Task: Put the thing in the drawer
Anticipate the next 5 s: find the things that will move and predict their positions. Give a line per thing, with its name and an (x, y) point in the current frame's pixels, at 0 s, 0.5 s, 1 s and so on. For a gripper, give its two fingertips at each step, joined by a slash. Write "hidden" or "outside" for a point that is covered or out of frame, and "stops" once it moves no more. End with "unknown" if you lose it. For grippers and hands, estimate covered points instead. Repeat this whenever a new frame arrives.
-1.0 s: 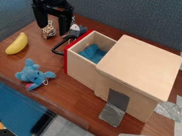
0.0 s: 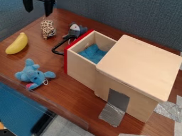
leopard plush toy: (48, 29) hidden hidden hidden (44, 24) (45, 22) (45, 22) (44, 23) (42, 24) (42, 24) (49, 23)
black robot gripper: (30, 11)/(48, 16) (33, 20)/(48, 23) (35, 28)/(47, 30) (38, 36)/(47, 37) (34, 33)/(49, 35) (36, 14)/(52, 16) (34, 19)/(50, 20) (35, 26)/(49, 28) (37, 31)/(46, 32) (39, 31)/(43, 32) (46, 31)/(50, 31)

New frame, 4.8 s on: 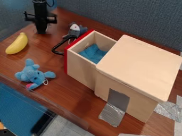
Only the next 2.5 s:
leopard plush toy: (42, 25) (58, 19) (73, 22) (83, 36) (94, 51) (95, 55)
black robot gripper: (40, 33)/(44, 33) (56, 28)/(60, 28) (69, 29)/(74, 30) (76, 41)/(84, 43) (83, 53)/(93, 56) (85, 41)/(106, 47)

